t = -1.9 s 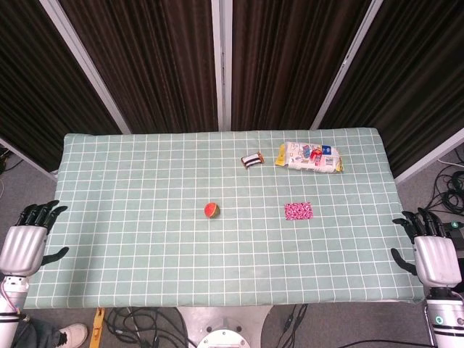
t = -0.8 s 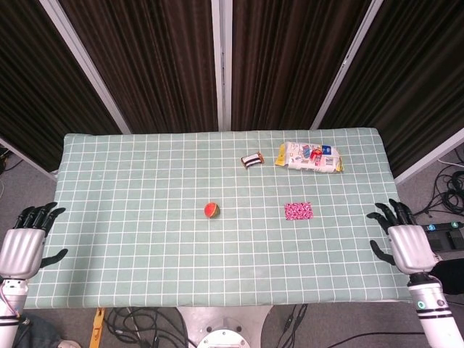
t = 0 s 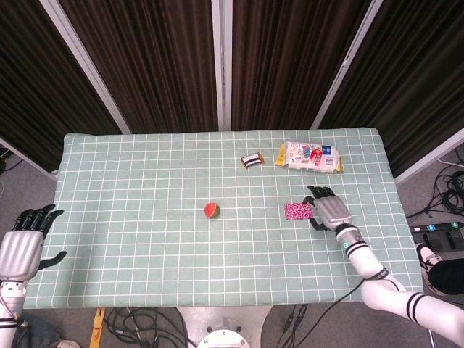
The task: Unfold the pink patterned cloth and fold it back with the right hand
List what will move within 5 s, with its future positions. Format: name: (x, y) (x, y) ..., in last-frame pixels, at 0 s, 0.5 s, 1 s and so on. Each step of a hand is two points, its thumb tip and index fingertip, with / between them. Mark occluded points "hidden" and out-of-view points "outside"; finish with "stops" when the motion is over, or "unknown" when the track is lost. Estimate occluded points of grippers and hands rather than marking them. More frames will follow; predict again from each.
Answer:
pink patterned cloth: (298, 211) (298, 211) (297, 211) (295, 212) (295, 212) (291, 212) (280, 214) (274, 217) stops
right robot hand: (310, 218)/(303, 203) (307, 216)/(305, 204) (299, 221)/(297, 209) (290, 226)/(287, 213) (308, 221)/(306, 210) (300, 222)/(298, 211) (282, 225)/(279, 213) (274, 228)/(271, 216) (291, 222)/(289, 211) (292, 224)/(289, 212) (294, 224)/(292, 205)

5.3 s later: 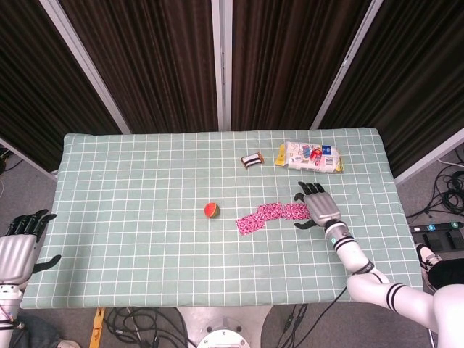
pink patterned cloth: (272, 217) (272, 217) (272, 217) (272, 217) (270, 218) (260, 220) stops
left robot hand: (61, 256)/(57, 215) (60, 257)/(56, 216) (60, 257)/(56, 216) (59, 257)/(55, 216) (59, 257)/(54, 216) (58, 258)/(52, 217) (56, 259)/(50, 219) stops
right robot hand: (295, 224)/(295, 199) (299, 225)/(297, 199) (302, 222)/(297, 201) (302, 221)/(298, 202) (295, 223)/(289, 204) (272, 228)/(262, 210) (260, 230)/(250, 213) (258, 231)/(248, 214) (257, 231)/(248, 213) (267, 223)/(258, 201) (272, 222)/(263, 200)

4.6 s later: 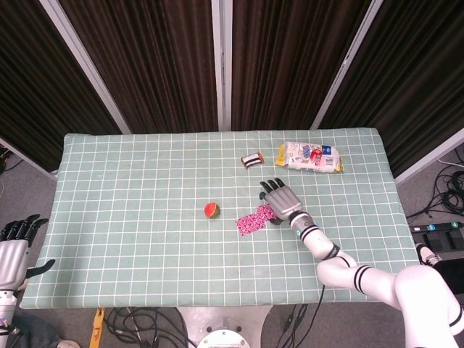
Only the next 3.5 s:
pink patterned cloth: (258, 219) (258, 219) (259, 219) (261, 219) (259, 220) (254, 222) (250, 224) (250, 224)
right robot hand: (270, 220)/(261, 199) (273, 222)/(264, 201) (275, 222)/(266, 203) (282, 218)/(273, 202) (276, 221)/(267, 205) (264, 227)/(254, 210) (257, 231)/(246, 213) (256, 231)/(245, 214)

